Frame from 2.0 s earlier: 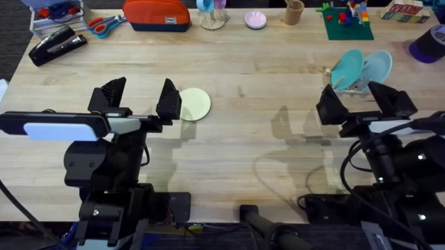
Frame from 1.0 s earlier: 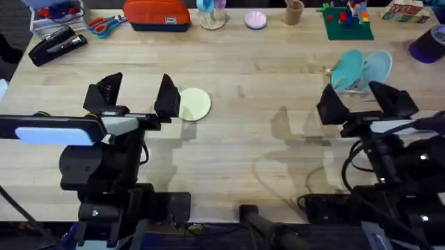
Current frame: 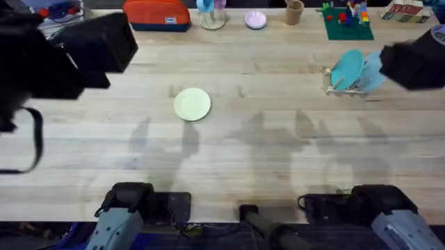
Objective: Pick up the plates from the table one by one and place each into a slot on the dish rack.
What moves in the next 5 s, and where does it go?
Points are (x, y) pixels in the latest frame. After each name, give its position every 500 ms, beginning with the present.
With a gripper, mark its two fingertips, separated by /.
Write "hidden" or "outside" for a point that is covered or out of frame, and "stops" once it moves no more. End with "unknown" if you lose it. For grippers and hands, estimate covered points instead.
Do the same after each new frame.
robot's left gripper: (39, 12)/(112, 14) (64, 21)/(128, 24) (81, 28)/(140, 32) (129, 54)/(171, 55) (154, 67)/(154, 67) (167, 82)/(167, 82) (176, 92)/(176, 92) (182, 103)/(182, 103) (183, 102)/(183, 102) (175, 92)/(175, 92) (172, 89)/(172, 89)
robot's right gripper: (390, 48)/outside (384, 29)/(442, 26) (386, 24)/(444, 20) (386, 24)/(444, 20) (386, 24)/(444, 20) (386, 24)/(444, 20) (386, 24)/(444, 20) (386, 24)/outside (382, 25)/(440, 21) (379, 25)/(436, 22) (379, 25)/(436, 22)

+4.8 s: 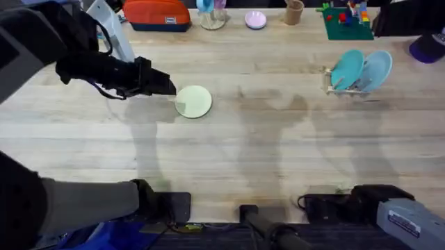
pale yellow plate: (193, 101) (193, 101) (198, 95) (198, 95) (199, 95) (199, 94) (199, 94) (199, 94) (198, 94) (196, 94) (204, 87)
robot's left gripper: (173, 90)/(173, 90) (175, 94)/(175, 94) (184, 95)/(184, 95) (184, 95)/(184, 95) (184, 95)/(184, 95) (184, 95)/(184, 95) (184, 95)/(184, 95) (184, 95)/(184, 95) (184, 95)/(184, 95) (183, 94)/(183, 94) (174, 96)/(174, 96)
robot's right gripper: (379, 25)/(436, 22) (379, 25)/(436, 22) (379, 25)/(436, 22) (358, 23)/(402, 27) (288, 36)/(321, 46) (238, 60)/(264, 71) (204, 83)/(230, 89) (186, 82)/(212, 88) (192, 88)/(208, 92) (201, 90)/(201, 90) (206, 94)/(206, 94)

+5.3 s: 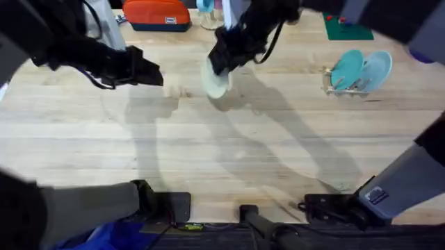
pale yellow plate: (215, 77) (265, 54) (305, 36) (344, 32) (384, 38) (415, 42) (414, 42) (422, 42) (424, 39) (421, 39) (413, 44)
robot's left gripper: (160, 81)/(160, 81) (145, 68)/(145, 68) (126, 65)/(164, 73) (125, 64)/(163, 72) (125, 64)/(163, 72) (125, 64)/(163, 72) (125, 67)/(163, 74) stops
robot's right gripper: (219, 72)/(219, 72) (269, 47)/(269, 47) (295, 33)/(296, 33) (378, 15)/(378, 15) (418, 36)/(418, 36) (433, 38)/(433, 38) (429, 38)/(429, 38) (437, 40)/(437, 40) (444, 37)/(444, 37) outside (429, 39)/(430, 39)

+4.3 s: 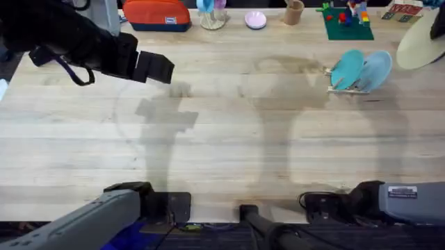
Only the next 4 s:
pale yellow plate: (425, 37) (416, 42) (407, 48) (397, 54) (385, 63) (377, 60) (374, 65) (369, 69) (366, 71)
robot's right gripper: (441, 34)/(441, 34) (436, 37)/(436, 37) (428, 37)/(428, 37) (405, 52)/(406, 52) (393, 60)/(393, 60) (386, 56)/(386, 56) (378, 62)/(378, 62) (375, 62)/(380, 62) (372, 62)/(383, 62)

